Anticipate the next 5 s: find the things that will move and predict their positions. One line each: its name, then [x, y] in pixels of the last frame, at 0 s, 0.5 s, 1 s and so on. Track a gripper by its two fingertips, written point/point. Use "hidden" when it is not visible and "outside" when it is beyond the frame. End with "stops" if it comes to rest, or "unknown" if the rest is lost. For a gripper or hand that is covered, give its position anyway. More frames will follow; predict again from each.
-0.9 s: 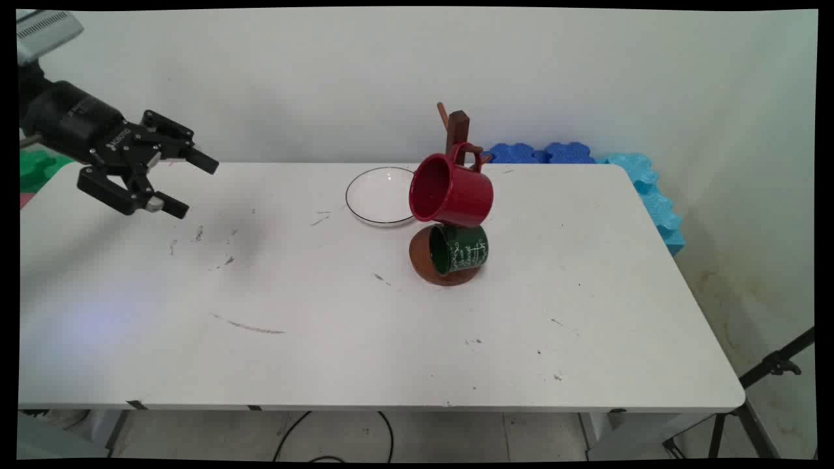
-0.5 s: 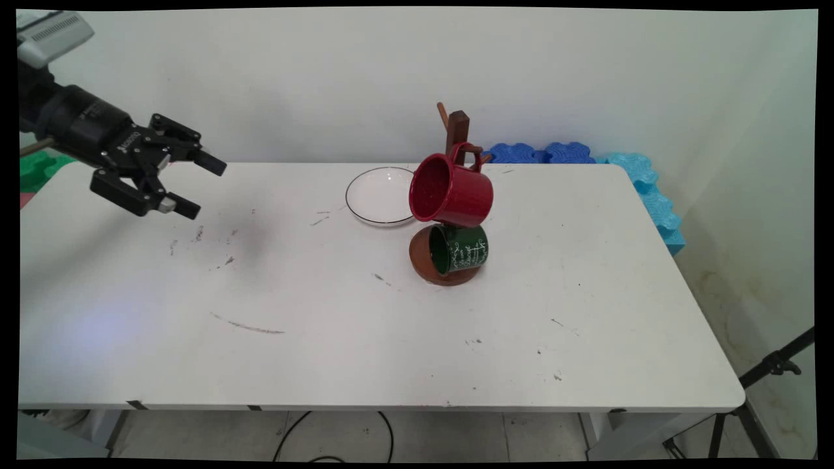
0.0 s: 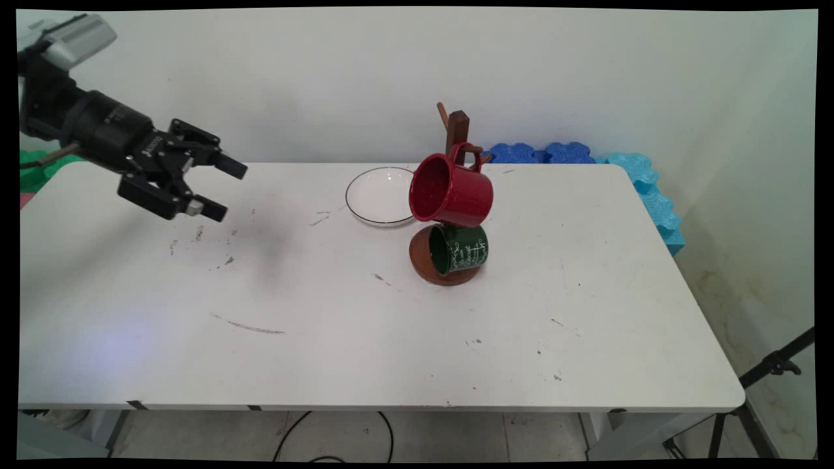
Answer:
red mug: [452, 189] [452, 189] [452, 189] [452, 189] [452, 189] [452, 189] [455, 190] [458, 191] [463, 190] [472, 187] [477, 184]
robot gripper: [244, 172]/[223, 215] [281, 175]/[272, 217] [339, 180]/[341, 223] [382, 189]/[396, 230] [422, 197]/[444, 236] [446, 205]/[465, 238] [455, 209]/[469, 233] [464, 212]/[473, 228] [473, 214]/[478, 223] [484, 210]/[489, 218] [490, 208]/[494, 216]

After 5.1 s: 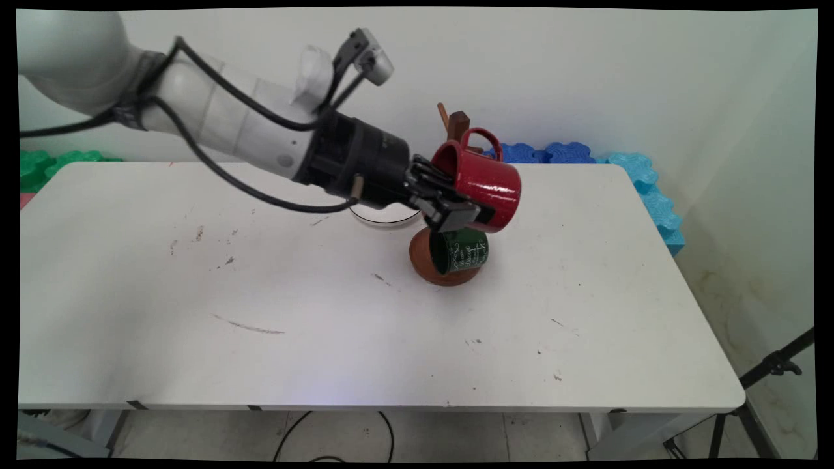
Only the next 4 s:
red mug: [476, 184] [434, 180] [367, 183] [293, 195] [266, 203] [277, 215] [300, 229] [318, 238] [328, 247]
robot gripper: [489, 208]/[493, 216] [443, 208]/[445, 216] [371, 210]/[371, 219] [295, 221]/[292, 230] [263, 229]/[258, 237] [272, 239]/[267, 247] [294, 251]/[289, 259] [311, 258]/[307, 266] [319, 264]/[315, 272]

